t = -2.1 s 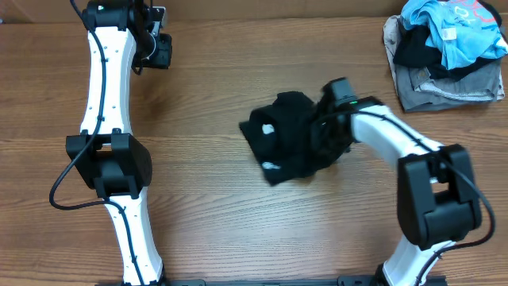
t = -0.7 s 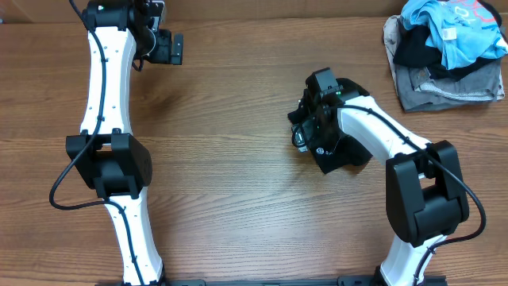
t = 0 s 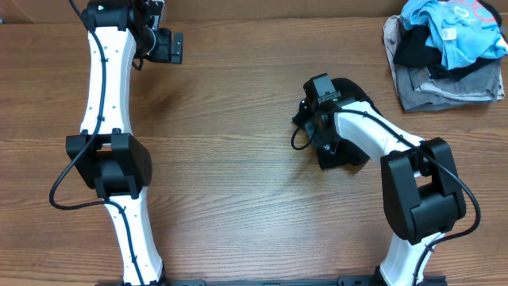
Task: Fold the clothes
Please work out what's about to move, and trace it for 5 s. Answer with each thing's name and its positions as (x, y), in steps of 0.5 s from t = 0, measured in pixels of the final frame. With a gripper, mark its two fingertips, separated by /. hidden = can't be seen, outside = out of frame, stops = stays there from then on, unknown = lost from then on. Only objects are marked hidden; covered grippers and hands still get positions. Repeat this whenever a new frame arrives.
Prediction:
black garment with white logo: (341, 124) (348, 93) (441, 40) hidden (460, 16) (444, 36) (441, 37) (441, 42) stops
robot's left gripper: (143, 54)/(180, 55) (143, 54)/(180, 54) (143, 50)/(180, 51) (142, 41)/(179, 42) (141, 38)/(179, 39) stops
robot's right gripper: (326, 138)/(328, 137) (344, 103)/(346, 103) (452, 13)/(456, 13) outside (451, 22)/(454, 21) (401, 27)/(444, 17) outside (445, 50)/(447, 51) (445, 57)/(451, 60) outside outside

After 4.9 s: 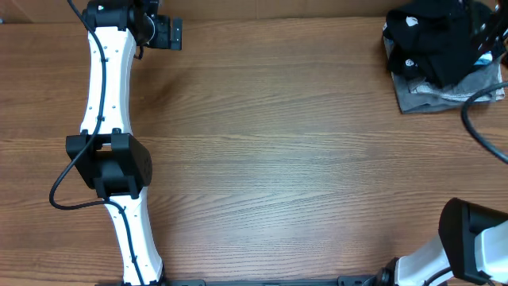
robot's left gripper: (141, 36)/(179, 37) (141, 36)/(179, 37) (141, 36)/(179, 37) (141, 36)/(179, 37) (141, 36)/(179, 37) (141, 36)/(179, 37) (141, 36)/(179, 37) (148, 38)/(186, 40) (130, 94)/(177, 99) (119, 130)/(166, 132) (135, 152)/(180, 158)
robot's right gripper: outside (457, 0)/outside (437, 39)/(500, 37) (390, 130)/(438, 125) (377, 153)/(419, 151) (372, 160)/(411, 160) stops

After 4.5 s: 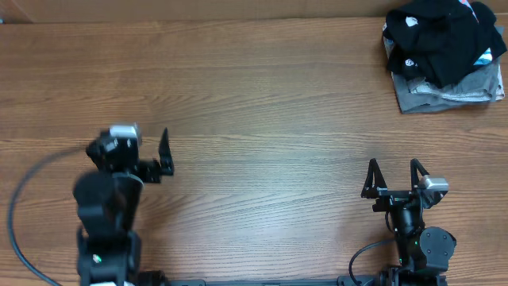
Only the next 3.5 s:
robot's left gripper: (119, 130)/(166, 132) (135, 152)/(180, 158) (139, 164)/(182, 169) stops

